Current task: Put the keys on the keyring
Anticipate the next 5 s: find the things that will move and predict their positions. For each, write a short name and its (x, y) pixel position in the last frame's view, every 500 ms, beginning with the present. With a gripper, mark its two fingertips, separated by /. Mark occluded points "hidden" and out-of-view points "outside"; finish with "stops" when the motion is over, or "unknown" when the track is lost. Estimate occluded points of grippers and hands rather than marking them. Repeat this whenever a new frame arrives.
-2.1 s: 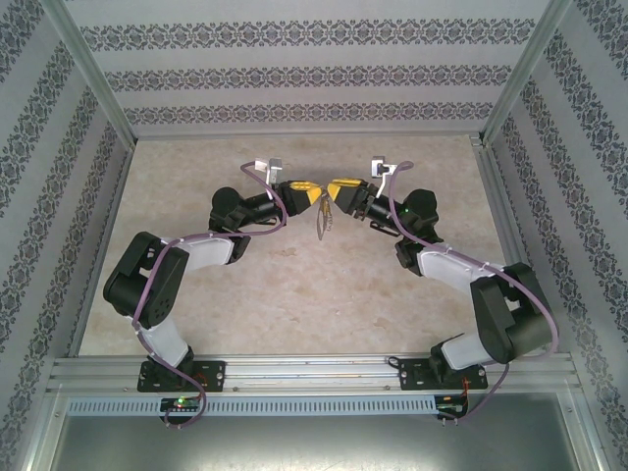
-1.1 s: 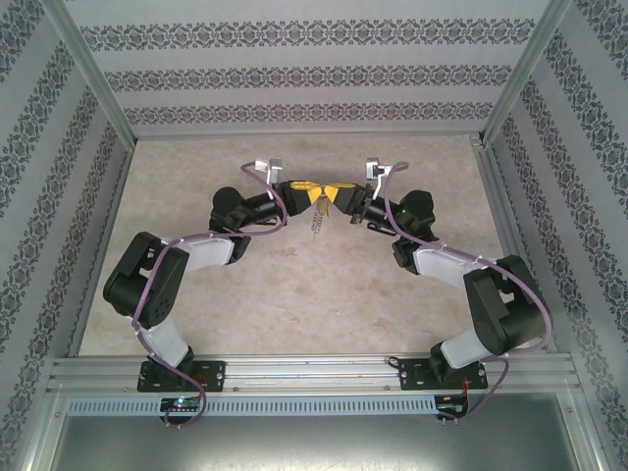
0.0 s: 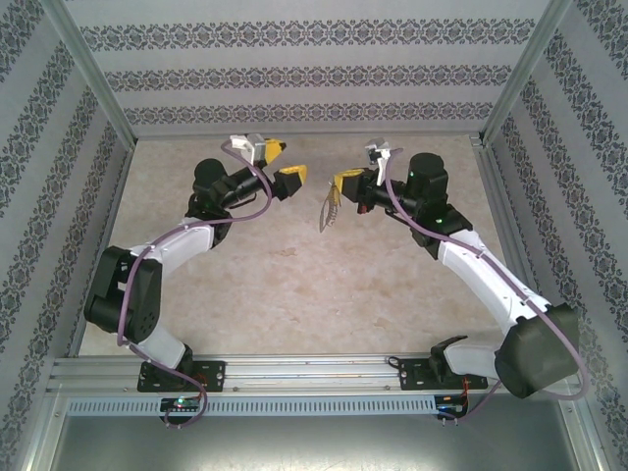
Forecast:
metal keyring holder with rings: (329, 208) (334, 202) (338, 196) (339, 197) (331, 200) (333, 204) (331, 205) (328, 207) stops
key with yellow tag: (337, 192) (341, 185) (344, 180) (346, 180) (341, 187) (340, 189) (339, 191) (337, 193) (331, 195) stops
robot's left gripper: (285, 145)/(304, 167) (244, 110)/(275, 124) (247, 109)/(275, 122) (274, 119)/(289, 132) (316, 157)/(318, 166) (324, 173)/(324, 179) (329, 183)/(330, 190) (322, 176)/(325, 185) (323, 175)/(325, 184) (324, 178)/(325, 186) (325, 180)/(325, 185)
robot's right gripper: (337, 178)/(337, 178) (341, 172)/(341, 172) (343, 164)/(343, 164) (345, 164)/(345, 164) (341, 171)/(341, 171) (339, 172)/(339, 172) (336, 173)/(336, 173) (334, 178)/(334, 178) (329, 181)/(329, 180) stops

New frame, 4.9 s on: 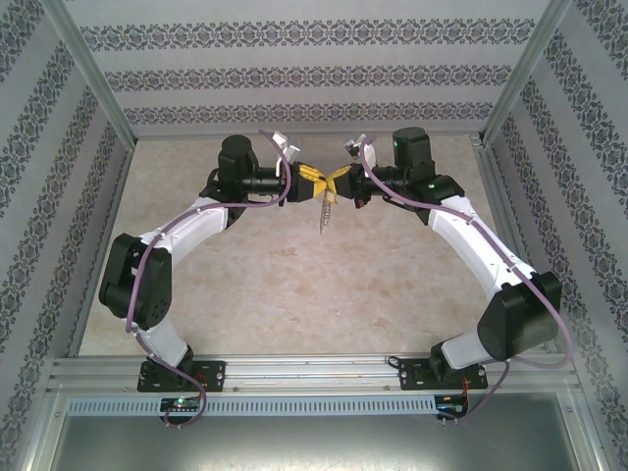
robot's right gripper: (328, 181)/(329, 181) (327, 181)/(328, 181) (328, 179)/(336, 170) (342, 197)/(354, 190) (330, 204)/(342, 197) (324, 200)/(334, 193) (324, 202)/(324, 201) (319, 204)/(319, 204) (314, 207)/(318, 203) (341, 200)/(350, 193) (336, 177)/(342, 174)

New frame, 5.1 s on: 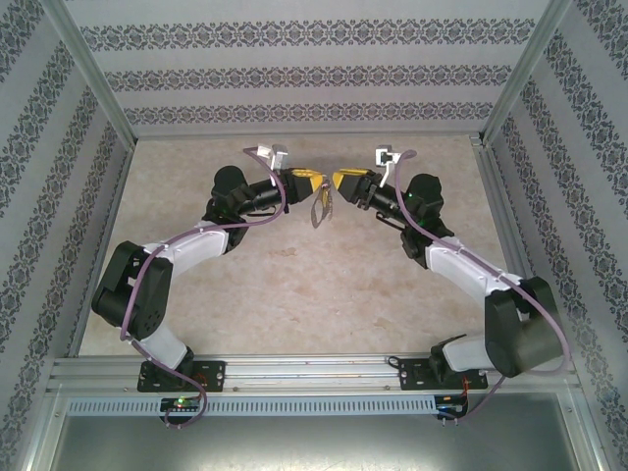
metal keyring holder with rings: (321, 203) (326, 204) (321, 205) (319, 206) (320, 205) (324, 202) (327, 198) (331, 196) (333, 195) (335, 193) (329, 192)
key with yellow tag: (325, 195) (327, 195) (328, 195) (328, 195) (325, 195) (328, 191) (331, 188) (333, 185) stops
robot's left gripper: (321, 177)/(321, 177) (323, 177)/(323, 177) (323, 177)/(323, 177) (323, 177)/(323, 177) (321, 176)/(323, 179) (316, 170)/(325, 182) (312, 167)/(323, 183) (309, 162)/(318, 176) (313, 158)/(317, 169) (319, 160)/(320, 168) (322, 155)/(322, 162)
robot's right gripper: (335, 175)/(340, 172) (331, 170)/(334, 169) (329, 173)/(332, 171) (327, 177)/(328, 176) (327, 178)/(327, 178) (335, 172)/(335, 172) (333, 176)/(333, 176) (334, 168)/(334, 168) (337, 169)/(337, 169) (336, 165)/(336, 165) (330, 167)/(330, 167)

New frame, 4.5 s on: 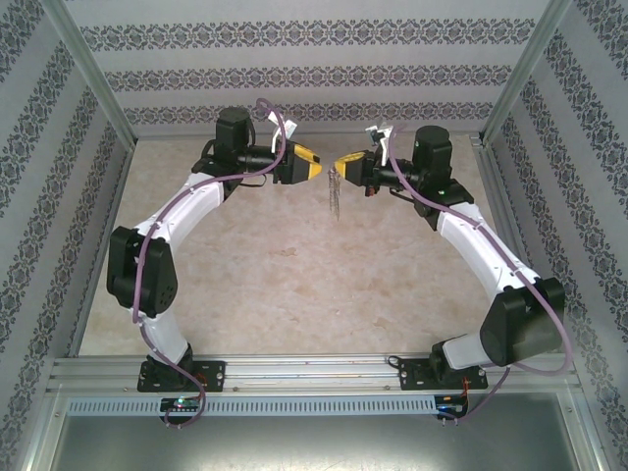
metal keyring holder with rings: (335, 193) (329, 192) (325, 191) (326, 191) (327, 192) (326, 199) (323, 201) (320, 192) (321, 193) (321, 197) (318, 198)
key with yellow tag: (337, 181) (333, 182) (331, 184) (330, 184) (329, 184) (331, 190) (329, 191) (326, 182) stops
robot's left gripper: (318, 160)/(320, 168) (322, 155)/(322, 162) (324, 160)/(324, 165) (326, 164)/(326, 168) (327, 168)/(327, 171) (327, 171)/(327, 171) (324, 173)/(324, 174) (318, 164)/(318, 164) (324, 169)/(324, 169) stops
robot's right gripper: (336, 165)/(336, 165) (330, 167)/(330, 167) (329, 167)/(330, 167) (330, 166)/(330, 166) (330, 166)/(330, 166) (330, 167)/(335, 162) (352, 173)/(365, 169) (334, 201)/(348, 195) (328, 199)/(342, 191) (324, 190)/(336, 183) (327, 190)/(327, 189)

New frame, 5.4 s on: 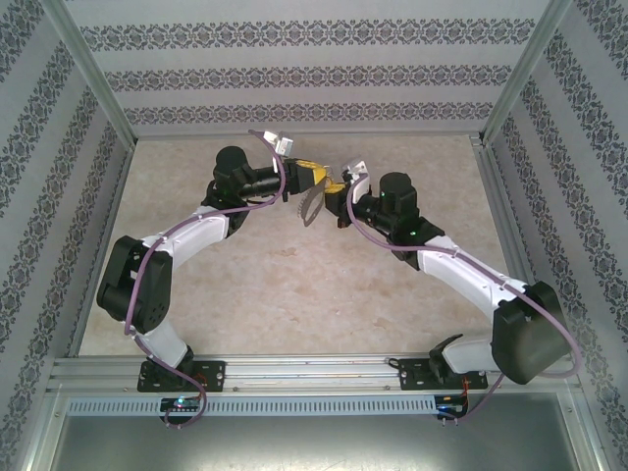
metal keyring holder with rings: (313, 200) (309, 198) (305, 196) (310, 194) (319, 196) (341, 197) (341, 197) (336, 200) (328, 196) (336, 184) (338, 193)
key with yellow tag: (329, 184) (326, 186) (323, 188) (325, 185) (333, 188) (337, 188) (337, 188) (336, 188) (340, 179) (342, 174) (340, 188)
robot's right gripper: (321, 192)/(322, 192) (318, 195)/(318, 195) (315, 194)/(315, 194) (317, 193)/(322, 189) (348, 177)/(358, 170) (340, 168)/(348, 164) (336, 169)/(341, 166) (336, 170)/(337, 170) (341, 167)/(341, 167) (341, 160)/(341, 160) (337, 173)/(337, 173)

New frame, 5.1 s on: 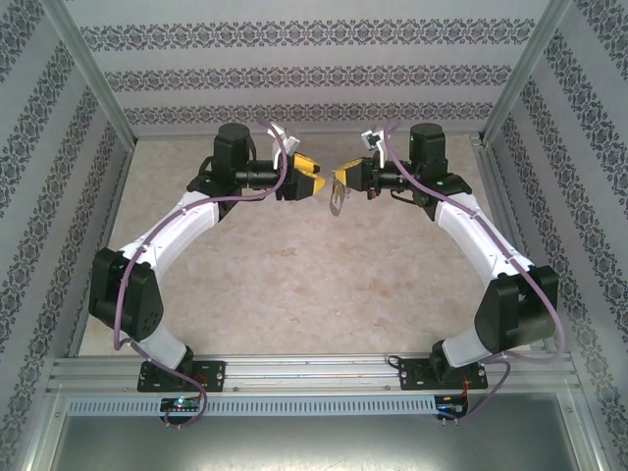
metal keyring holder with rings: (339, 195) (325, 200) (329, 201) (329, 203) (328, 201) (327, 199) (327, 209) (322, 195) (321, 177) (319, 181) (321, 189)
key with yellow tag: (339, 190) (333, 193) (333, 193) (332, 194) (332, 193) (332, 193) (330, 195) (328, 181) (327, 168) (325, 165) (329, 172)
robot's left gripper: (319, 169)/(324, 182) (323, 174)/(326, 182) (326, 173)/(327, 178) (326, 174)/(327, 179) (326, 177)/(327, 178) (327, 178)/(327, 178) (326, 179)/(326, 179) (320, 163)/(321, 163) (318, 153)/(318, 154) (317, 149)/(317, 149) (322, 155)/(322, 155)
robot's right gripper: (336, 174)/(336, 174) (331, 177)/(331, 177) (330, 178)/(330, 178) (330, 176)/(331, 176) (330, 176)/(330, 176) (330, 177)/(330, 177) (338, 168)/(345, 160) (353, 173)/(364, 168) (336, 183)/(349, 176) (332, 186)/(346, 178) (321, 182)/(336, 172)

